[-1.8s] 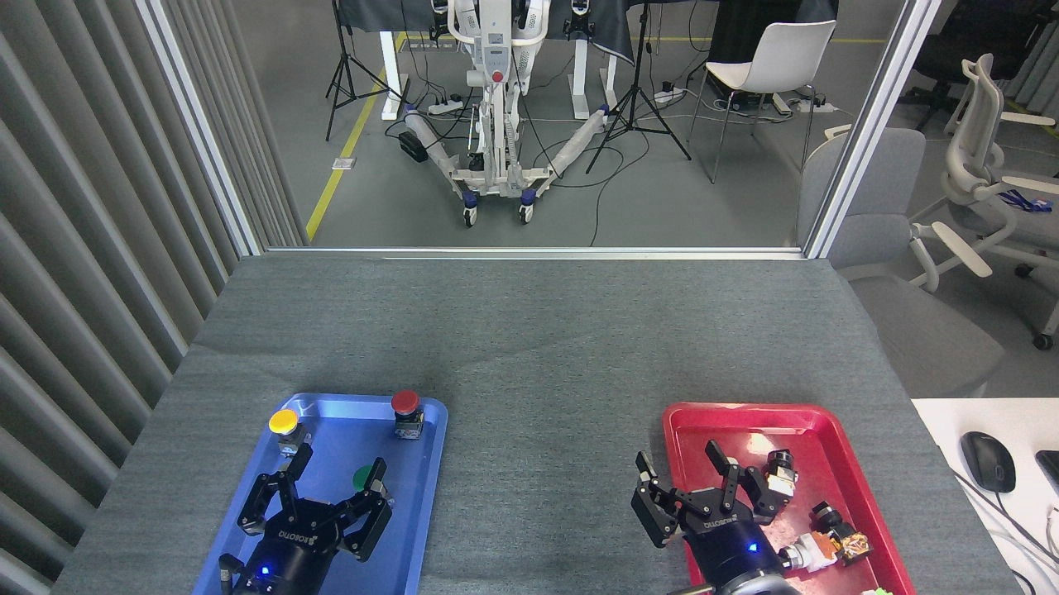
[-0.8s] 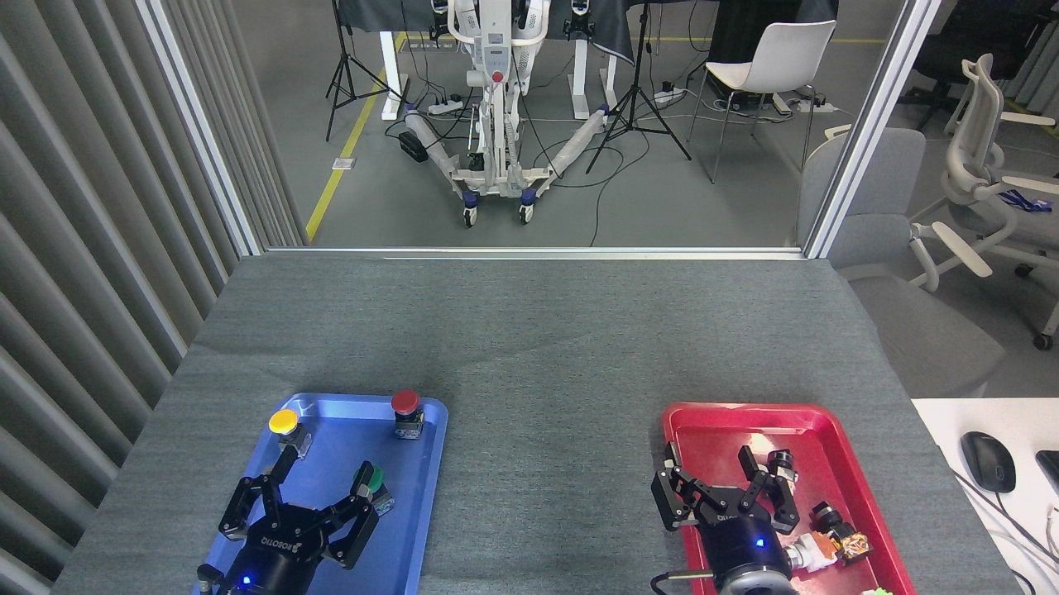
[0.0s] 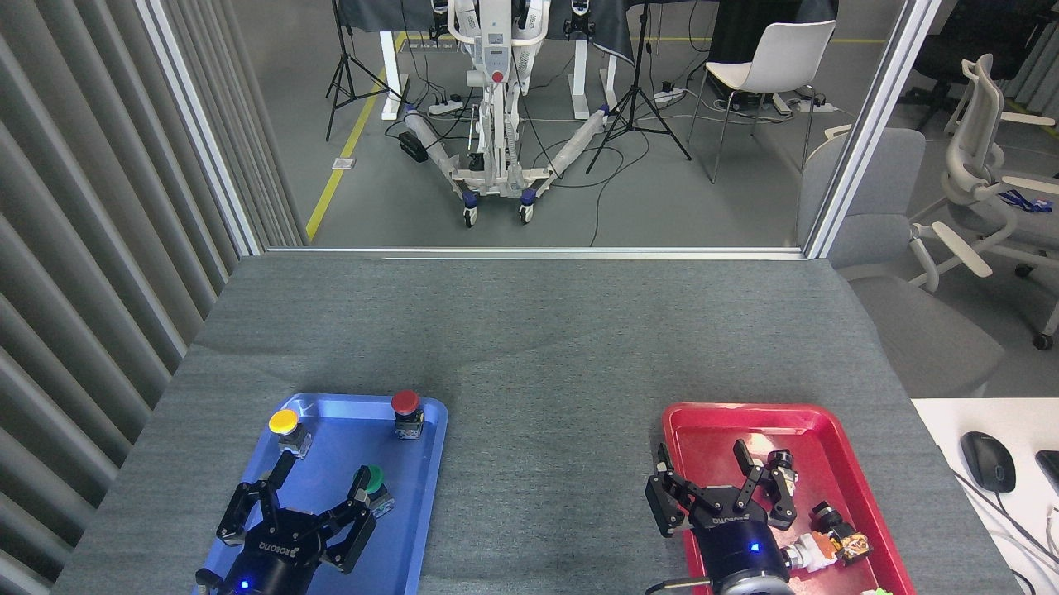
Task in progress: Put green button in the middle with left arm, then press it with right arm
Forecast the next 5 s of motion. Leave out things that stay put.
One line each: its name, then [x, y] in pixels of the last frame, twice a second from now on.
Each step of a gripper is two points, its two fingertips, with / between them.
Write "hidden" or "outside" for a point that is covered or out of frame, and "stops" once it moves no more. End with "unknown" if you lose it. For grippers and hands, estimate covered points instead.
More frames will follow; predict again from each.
green push button: [372, 489] [372, 489] [372, 489] [372, 489] [372, 489] [372, 489] [385, 463] [477, 450] [552, 465] [570, 487] [581, 493]
robot's left gripper: [292, 449]/[361, 462] [297, 461]/[364, 474] [328, 504]/[389, 520] [321, 501]/[381, 510] [339, 484]/[398, 494] [357, 475]/[399, 482] [386, 474]/[393, 476] [487, 414]/[494, 417] [562, 442]/[571, 447] [577, 474]/[588, 482] [562, 465]/[602, 496]
robot's right gripper: [734, 444]/[665, 448] [734, 455]/[665, 455] [739, 464]/[667, 465] [729, 469]/[658, 471] [732, 461]/[660, 464] [732, 466]/[661, 468] [728, 464]/[657, 468] [734, 459]/[662, 464] [735, 464]/[663, 469] [733, 463]/[663, 467] [719, 464]/[648, 468]

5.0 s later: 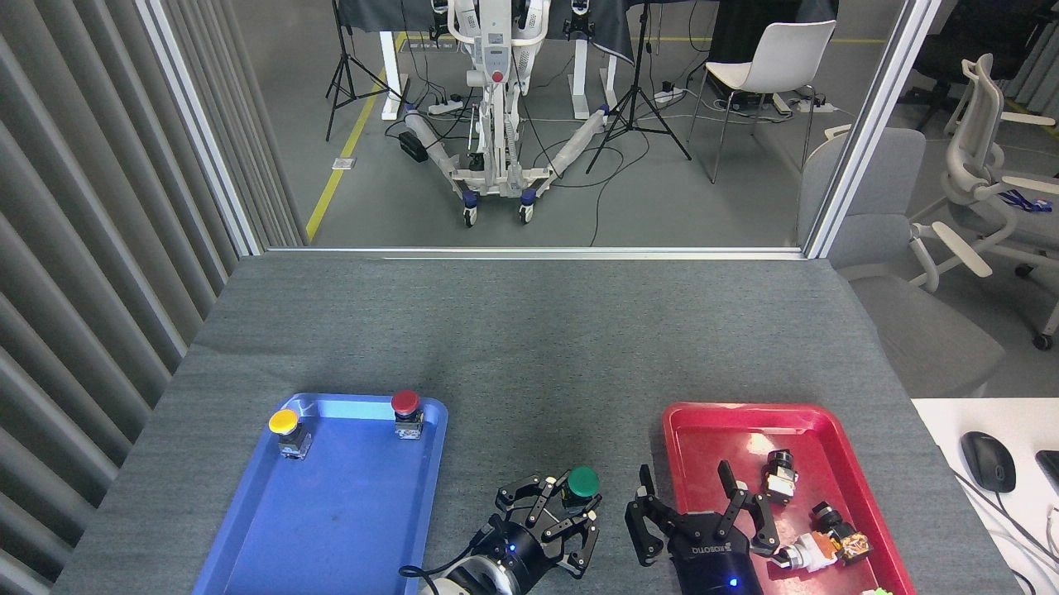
robot's left gripper: [561, 464]/[603, 497] [560, 452]/[610, 490] [522, 466]/[577, 499] [363, 470]/[431, 484] [268, 492]/[339, 490] [231, 499]/[304, 487] [241, 500]/[313, 490] [244, 493]/[316, 482] [241, 502]/[314, 491] stops
robot's right gripper: [717, 464]/[647, 469] [710, 464]/[639, 470] [669, 457]/[606, 467] [607, 448]/[587, 452] [566, 462]/[565, 462] [582, 464]/[580, 464] [587, 472]/[584, 473] [586, 482]/[583, 482] [623, 442]/[566, 455] [697, 450]/[627, 457] [763, 470]/[689, 470]

